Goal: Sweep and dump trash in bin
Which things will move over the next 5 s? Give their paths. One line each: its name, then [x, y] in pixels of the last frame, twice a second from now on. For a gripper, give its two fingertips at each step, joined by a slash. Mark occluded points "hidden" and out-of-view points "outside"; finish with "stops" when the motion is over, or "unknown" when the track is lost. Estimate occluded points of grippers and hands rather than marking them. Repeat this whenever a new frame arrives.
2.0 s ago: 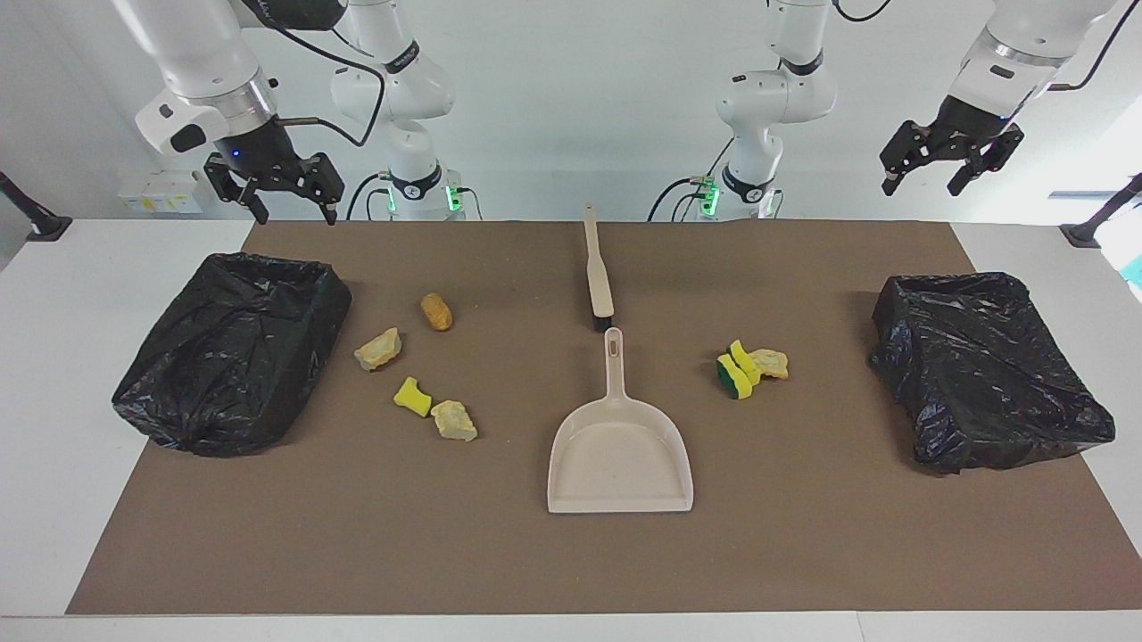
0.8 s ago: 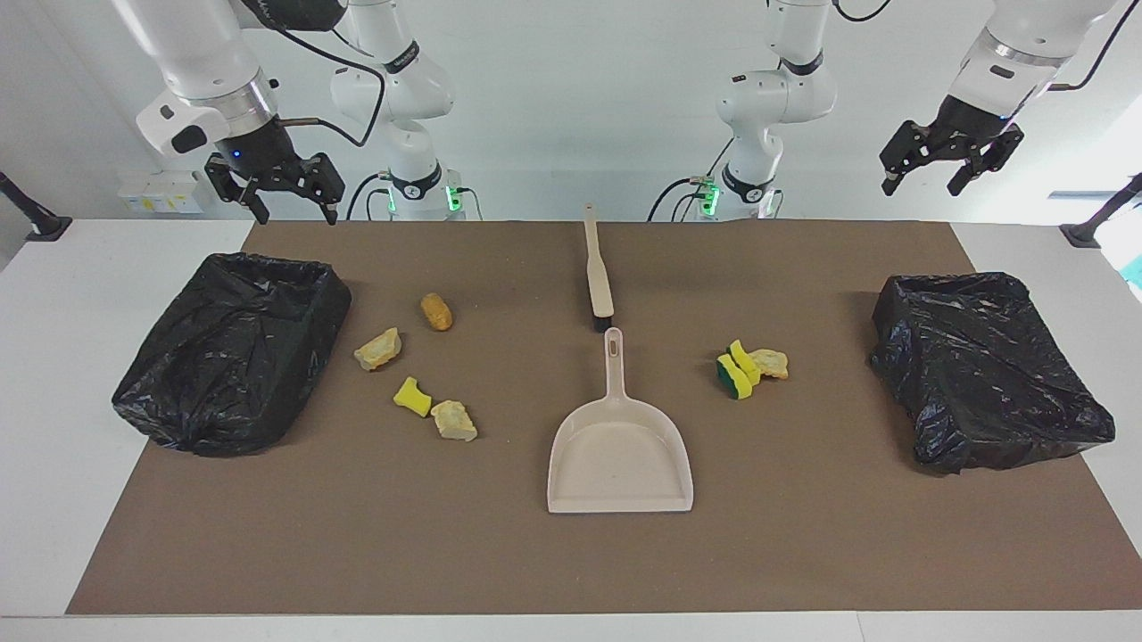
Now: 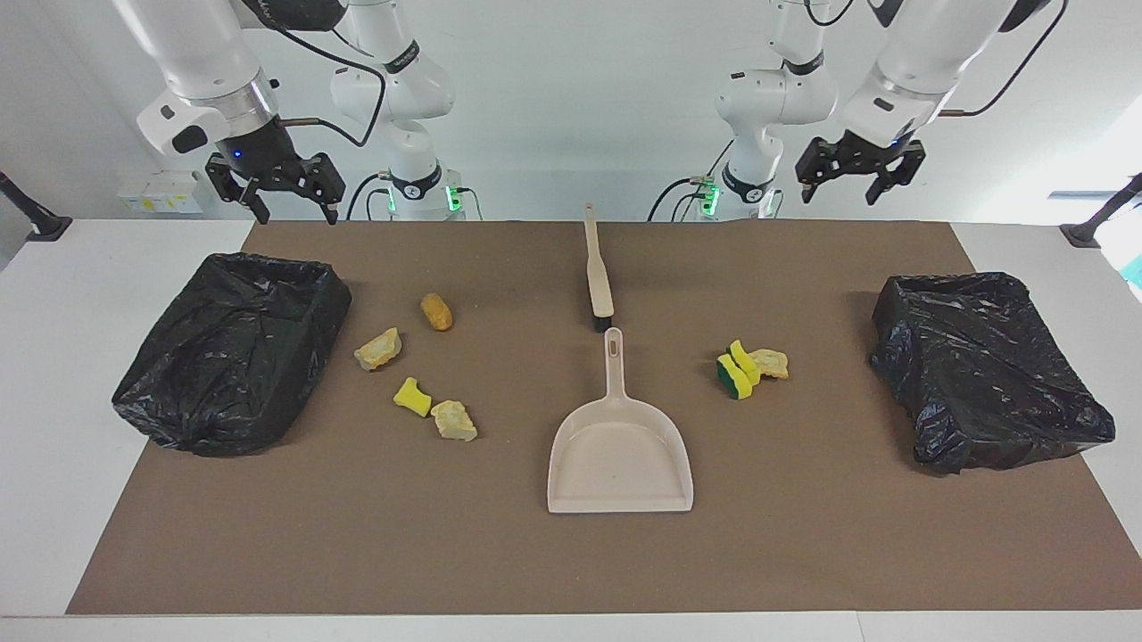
beige hand brush: [598, 278] [598, 278] [598, 278] [598, 278] [598, 278] [598, 278] [598, 277] [648, 256] [749, 263] [826, 295] [853, 312]
robot's left gripper: [810, 199]/[870, 200] [672, 234]/[723, 232] [592, 248]/[637, 246] [573, 238]/[614, 238] [571, 234]/[612, 234] [576, 237]/[607, 237] [588, 233]/[599, 233] [632, 204]/[645, 203] [734, 199]/[747, 198] [805, 242]/[819, 241] [822, 249]/[836, 249]
robot's right gripper: [268, 220]/[331, 220] [270, 220]/[333, 220] [303, 244]/[365, 242] [350, 290]/[410, 284] [383, 321]/[441, 314] [387, 324]/[445, 318] [388, 325]/[446, 320] [423, 333]/[480, 331] [505, 344]/[558, 346] [577, 358]/[628, 361] [586, 365]/[630, 367]

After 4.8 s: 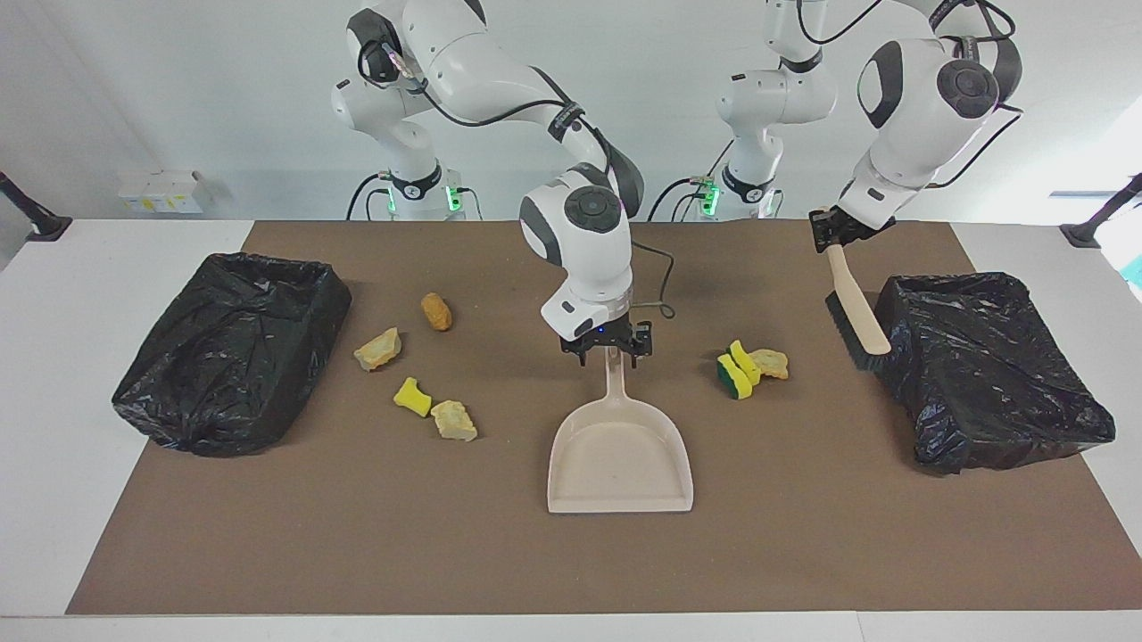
beige dustpan: [619, 448] [612, 449] [603, 443] [584, 428] [573, 399] [577, 374] [576, 365] [581, 362] stops
beige hand brush: [853, 312] [853, 312] [861, 314] [858, 318] [831, 323] [791, 331] [750, 338] [696, 333] [668, 326] [722, 335] [721, 349]
yellow-green sponge piece: [733, 376] [733, 376] [733, 376] [733, 376] [733, 376] [733, 376] [716, 374] [673, 374] [634, 375] stops
yellow-green sponge piece: [744, 362] [744, 362] [744, 362] [744, 362] [744, 362] [744, 362] [728, 360] [680, 357] [636, 356] stops
golden croissant piece: [769, 364] [769, 364] [769, 364] [769, 364] [769, 364] [768, 364] [745, 364] [709, 362] [679, 360] stops
robot's left gripper: [822, 249]/[835, 248] [821, 250]/[835, 249] [829, 253]/[843, 252] [824, 265]/[837, 263] [794, 269]/[806, 267] [760, 280]/[772, 277] [715, 294]/[726, 291] [669, 289]/[681, 288] [633, 270]/[645, 270] [711, 280]/[724, 280] [713, 299]/[725, 300]
robot's right gripper: [585, 363]/[631, 366] [594, 369]/[630, 369] [594, 375]/[611, 376] [549, 353]/[566, 350] [506, 345]/[519, 334] [509, 347]/[516, 333] [505, 351]/[507, 337] [508, 357]/[509, 343] stops

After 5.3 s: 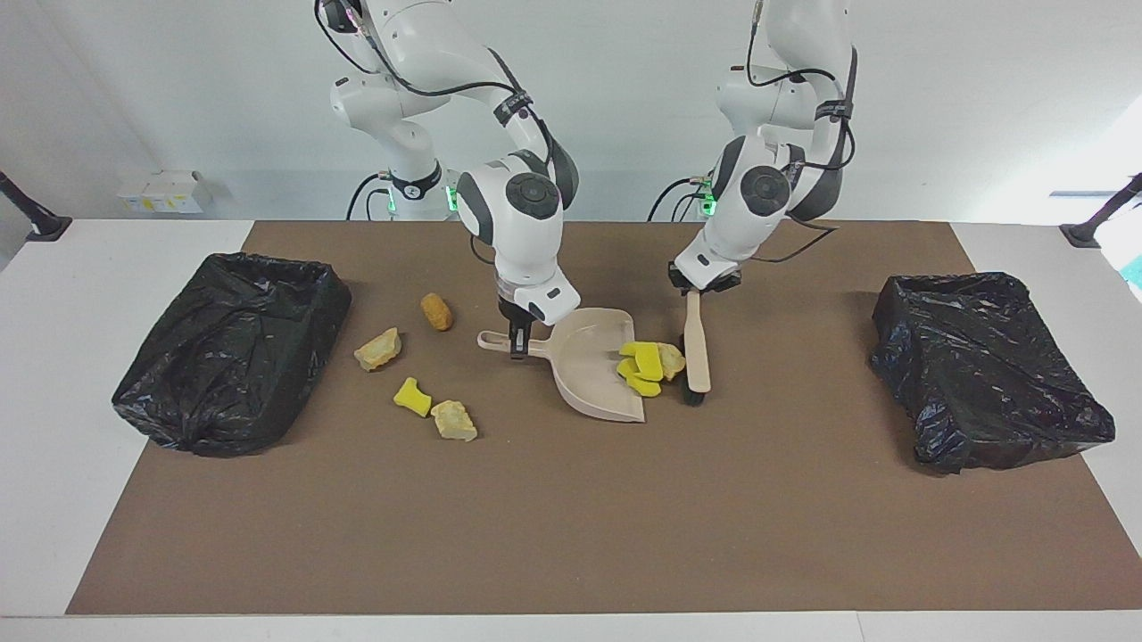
beige dustpan: [589, 360] [589, 360] [586, 360] [565, 358] [524, 350] [423, 358] [313, 345] [217, 320] [186, 318] [177, 307] [158, 291]
beige hand brush: [694, 344] [648, 334] [640, 326] [682, 296] [668, 287] [641, 285] [628, 290] [628, 292] [623, 290] stops
yellow-green sponge piece: [637, 378] [598, 369] [588, 369] [567, 368] [529, 361] [426, 368] [315, 356] [220, 331] [189, 334] [190, 327] [190, 315]
yellow-green sponge piece: [644, 360] [596, 351] [585, 350] [563, 348] [521, 339] [418, 344] [306, 331] [215, 305] [192, 308] [202, 306] [211, 298]
golden croissant piece: [669, 360] [619, 344] [610, 339] [593, 336] [556, 327] [464, 336] [359, 324] [266, 305] [236, 315] [267, 331] [284, 335]
robot's left gripper: [684, 294]/[696, 295] [640, 287]/[651, 289] [628, 277]/[640, 279] [670, 237]/[683, 237] [651, 238]/[664, 237] [625, 241]/[636, 241] [610, 248]/[621, 248] [612, 248]/[623, 247] [607, 247]/[631, 248] [622, 251]/[665, 249] [691, 243]/[740, 240]
robot's right gripper: [517, 358]/[518, 344] [517, 358]/[517, 344] [515, 358]/[516, 344] [488, 362]/[488, 347] [443, 353]/[445, 338] [334, 348]/[340, 331] [220, 335]/[230, 319] [110, 289]/[122, 274] [102, 265]/[120, 253] [90, 238]/[109, 227] [65, 224]/[84, 212]

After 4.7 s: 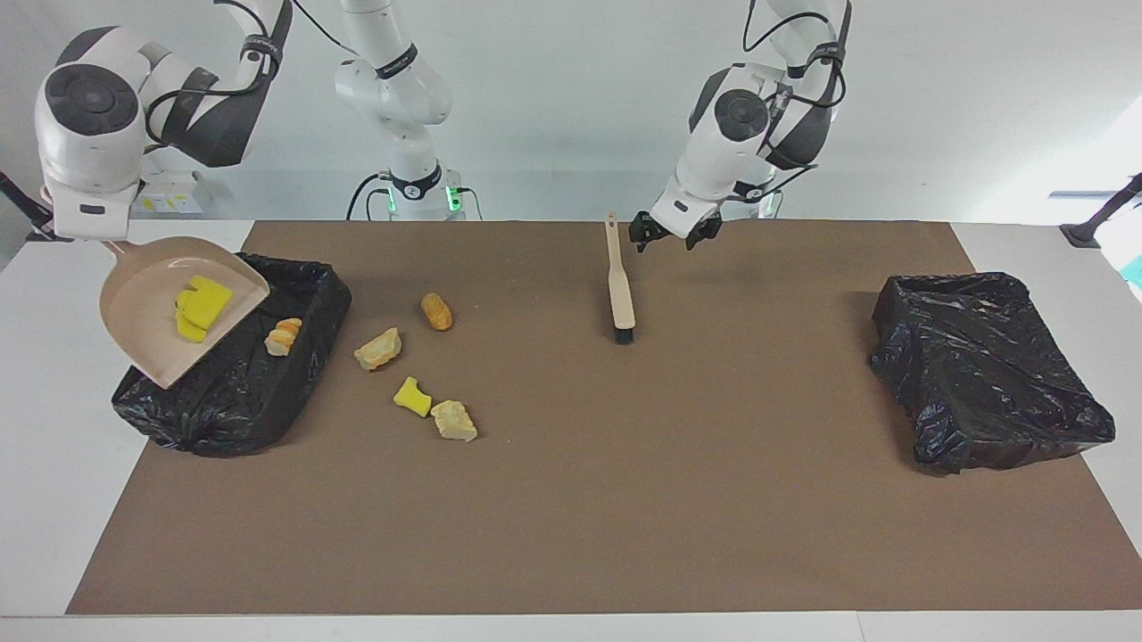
beige dustpan: [173, 300] [150, 287] [132, 277] [199, 297] [261, 329] [340, 368] [456, 402] [550, 443] [584, 466] stops
yellow-green sponge piece: [205, 301] [214, 296] [230, 323] hidden hidden [235, 323] stops
robot's left gripper: [644, 249]/[690, 246] [717, 249]/[766, 246] [808, 258]/[860, 256] [858, 225]/[917, 222] [866, 211]/[927, 208] [858, 207]/[918, 206] [866, 215]/[928, 214] [866, 215]/[928, 214] [866, 215]/[928, 214] [866, 217]/[928, 217] [867, 234]/[931, 235]
robot's right gripper: [81, 232]/[100, 221] [55, 218]/[74, 205] [29, 201]/[47, 188] [96, 231]/[113, 218] [182, 258]/[202, 248] [297, 280]/[318, 275] [445, 317]/[463, 315] [547, 350]/[564, 350] [578, 389]/[605, 389] [570, 336]/[622, 334] [570, 274]/[619, 270]

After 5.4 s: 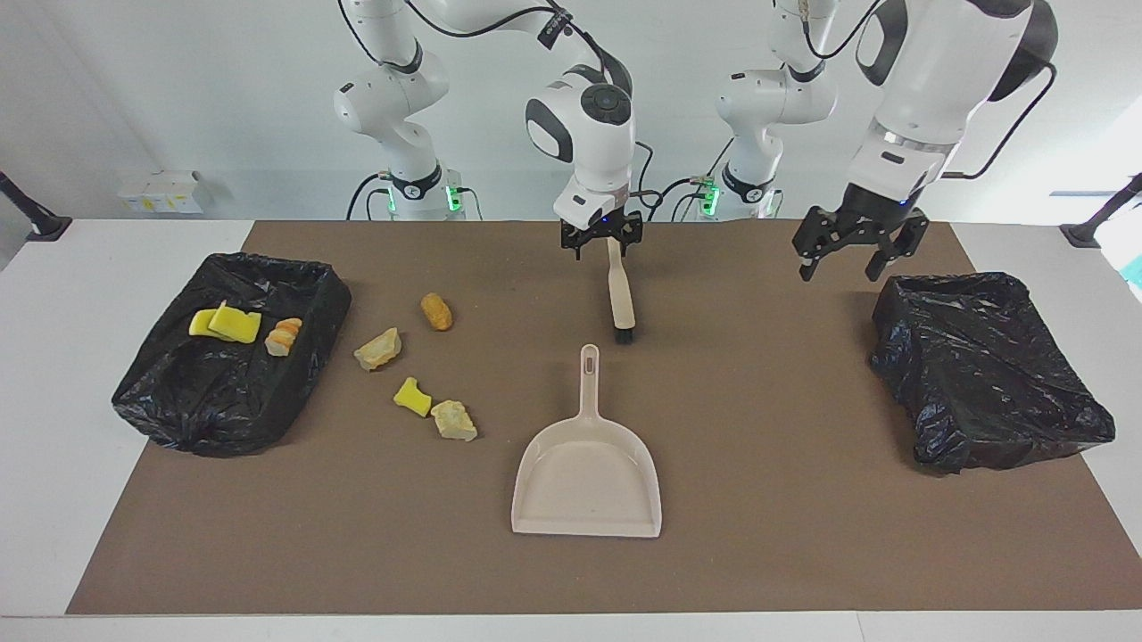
beige dustpan: [587, 471] [587, 471] [587, 471] [587, 471] [587, 471] [594, 469] [608, 462] [648, 412] [665, 375] [649, 364] [642, 366]
beige hand brush: [619, 289] [619, 289] [619, 289] hidden hidden hidden [505, 275] [443, 276] [392, 286] [371, 313] [388, 342]
robot's left gripper: [807, 277]/[868, 276] [719, 326]/[775, 324] [615, 375]/[666, 368] [571, 384]/[621, 378] [564, 388]/[614, 383] [580, 388]/[602, 386] [613, 375]/[631, 378] [683, 338]/[700, 348] [747, 320]/[757, 335] [719, 323]/[726, 337] [710, 323]/[718, 336]
robot's right gripper: [579, 257]/[621, 254] [595, 243]/[631, 240] [598, 249]/[621, 247] [604, 248]/[616, 247] [593, 226]/[605, 227] [572, 216]/[584, 217] [520, 227]/[532, 232] [460, 232]/[470, 240] [426, 237]/[435, 245] [393, 265]/[403, 271] [397, 297]/[409, 302]

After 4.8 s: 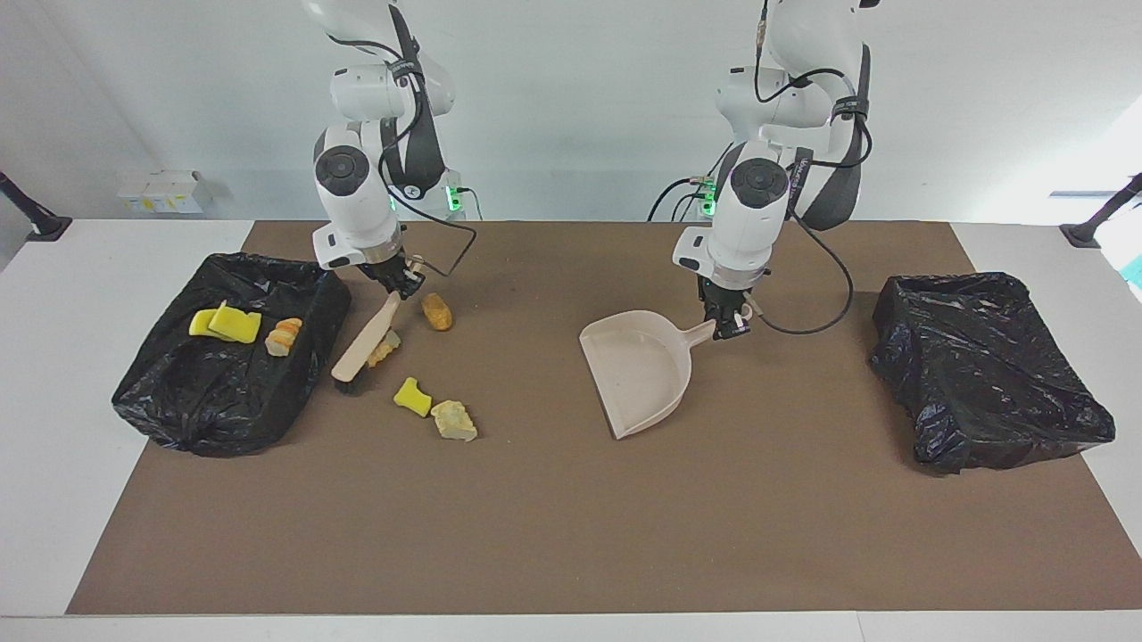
beige dustpan: [642, 366] [641, 366] [637, 366] [633, 368] [632, 369] [627, 371] [626, 371] [620, 362] [615, 356] stops
beige hand brush: [371, 333] [416, 355] [449, 365] [454, 381] [464, 406] [543, 394] [588, 364] [525, 338] [471, 308] [433, 281] [418, 268]
crusty bread chunk: [380, 350] [425, 368] [464, 377] [472, 377] [476, 375] [484, 374] stops
small yellow sponge scrap: [412, 398] [434, 410] [471, 415] [489, 407] [498, 407] [565, 378] [597, 349] [601, 335] stops
pale yellow bread chunk: [453, 421] [467, 427] [492, 440] [505, 444] [508, 444] [596, 416] [637, 394] [629, 390] [623, 382] stops
robot's left gripper: [710, 324]/[718, 338] [709, 322]/[718, 335] [700, 322]/[709, 334] [699, 322]/[708, 334] [696, 321]/[705, 333] [689, 323]/[699, 334] [689, 323]/[699, 335] [688, 323]/[696, 336] stops
robot's right gripper: [394, 290]/[405, 295] [425, 304]/[438, 306] [469, 301]/[483, 302] [416, 326]/[431, 326] [435, 354]/[449, 352] [509, 354]/[522, 349] [563, 317]/[575, 312] [498, 285]/[512, 282] [484, 254]/[497, 259] [459, 229]/[470, 236] [447, 225]/[456, 232]

